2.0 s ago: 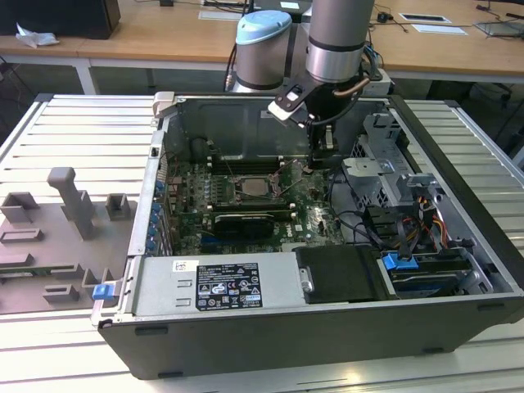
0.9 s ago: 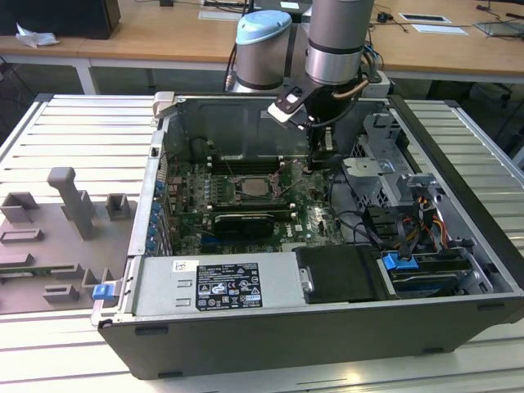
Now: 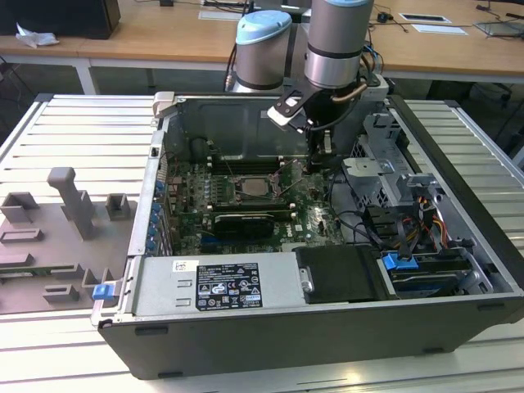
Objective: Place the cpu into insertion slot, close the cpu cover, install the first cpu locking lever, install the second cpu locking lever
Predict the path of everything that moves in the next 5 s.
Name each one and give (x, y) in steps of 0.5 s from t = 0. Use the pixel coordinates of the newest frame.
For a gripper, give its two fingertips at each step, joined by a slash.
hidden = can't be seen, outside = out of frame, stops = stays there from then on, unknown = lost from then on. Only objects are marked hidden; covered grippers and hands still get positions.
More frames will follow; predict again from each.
gripper: (313, 173)/(313, 173) (310, 173)/(310, 173) (307, 173)/(307, 173) (304, 173)/(304, 173) (303, 173)/(303, 173) (303, 173)/(303, 173) (302, 174)/(302, 173) (301, 175)/(301, 174) (300, 175)/(300, 175) (300, 171)/(300, 171) (297, 171)/(297, 170)

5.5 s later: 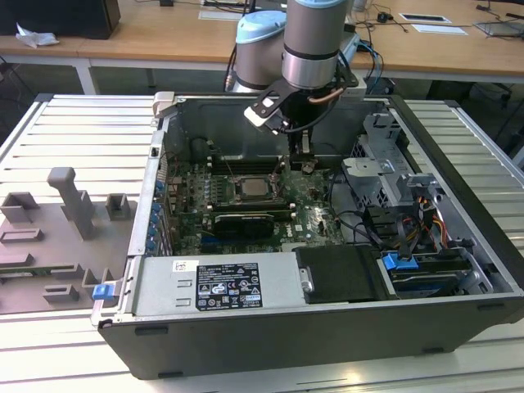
metal CPU socket cover: (279, 174) (277, 174) (275, 174) (273, 174) (268, 178) (262, 182) (257, 187) stops
gripper: (294, 171)/(294, 171) (291, 171)/(291, 171) (286, 172)/(286, 171) (282, 173)/(282, 173) (276, 175)/(276, 175) (271, 177)/(271, 177) (266, 177)/(266, 177) (262, 178)/(262, 177) stops

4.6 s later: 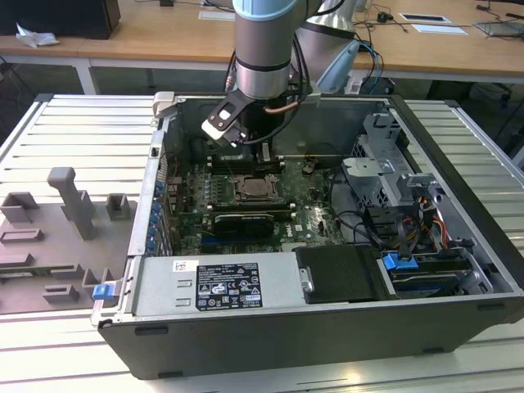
gripper: (259, 178)/(258, 178) (259, 177)/(259, 177) (259, 175)/(259, 175) (259, 169)/(259, 169) (260, 160)/(260, 160) stops

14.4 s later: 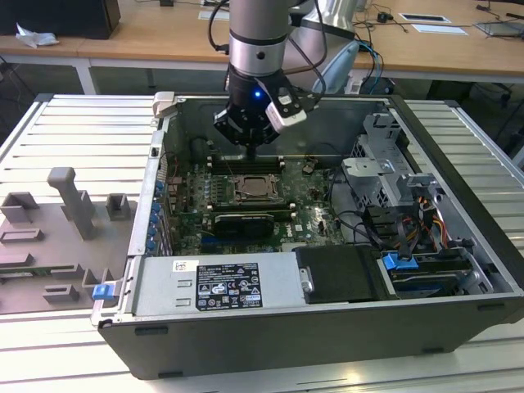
metal CPU locking lever: (228, 166) (228, 166) (228, 166) (232, 167) (237, 167) (242, 168) (247, 168) stops
gripper: (250, 161)/(249, 161) (237, 162)/(237, 162) (226, 162)/(226, 162) (216, 163)/(216, 163) (215, 162)/(214, 162) (215, 159)/(214, 159) (215, 157)/(215, 157) (220, 158)/(220, 158) (229, 158)/(229, 158) (234, 157)/(233, 157) (239, 162)/(238, 162)

